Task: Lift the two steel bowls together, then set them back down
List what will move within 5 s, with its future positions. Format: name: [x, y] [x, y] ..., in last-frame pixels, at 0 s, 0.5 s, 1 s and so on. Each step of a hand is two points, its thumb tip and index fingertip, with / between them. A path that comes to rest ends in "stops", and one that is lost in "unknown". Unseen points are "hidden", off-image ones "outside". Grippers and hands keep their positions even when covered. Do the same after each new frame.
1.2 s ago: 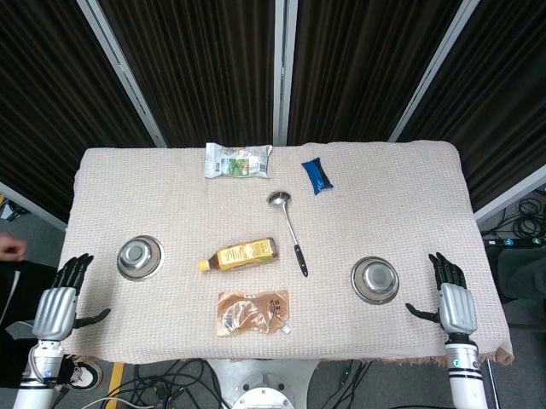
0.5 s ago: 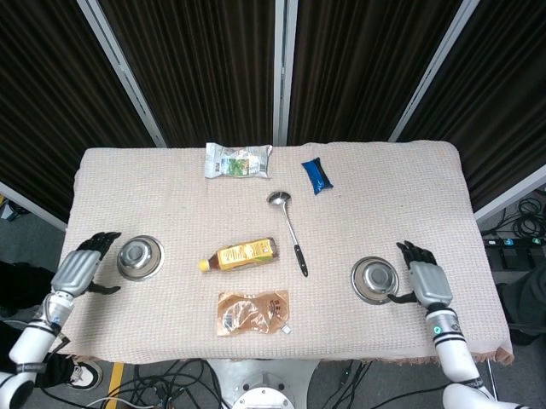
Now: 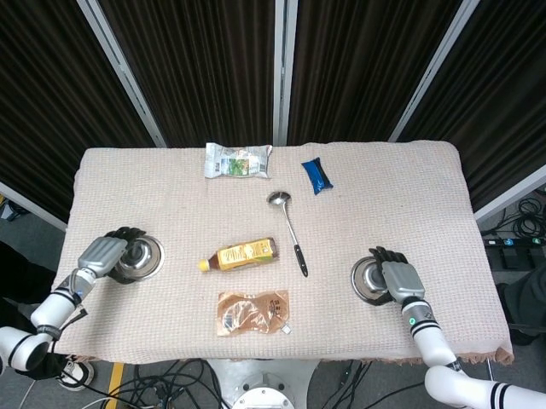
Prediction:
steel bowl: [140, 257] [140, 259] [141, 247] [162, 222] [202, 213] [217, 210] [218, 210] [177, 213] [149, 233] [133, 254] [139, 256]
steel bowl: [375, 279] [375, 280] [374, 270] [346, 242] [285, 215] [235, 208] [238, 208] [271, 209] [328, 242] [377, 275] [381, 273]
left robot hand: [133, 280]/[145, 233] [139, 282]/[150, 241] [145, 268]/[147, 227] [169, 247]/[161, 197] [209, 241]/[204, 186] [224, 241]/[217, 186] [223, 241]/[218, 184] [186, 240]/[175, 188] [153, 256]/[152, 212] [130, 272]/[140, 231] [127, 272]/[135, 221]
right robot hand: [371, 301]/[369, 250] [368, 298]/[368, 253] [363, 286]/[369, 248] [341, 259]/[348, 220] [292, 230]/[290, 194] [239, 218]/[230, 182] [244, 219]/[233, 184] [271, 222]/[267, 187] [323, 258]/[325, 221] [369, 292]/[375, 252] [375, 292]/[386, 238]

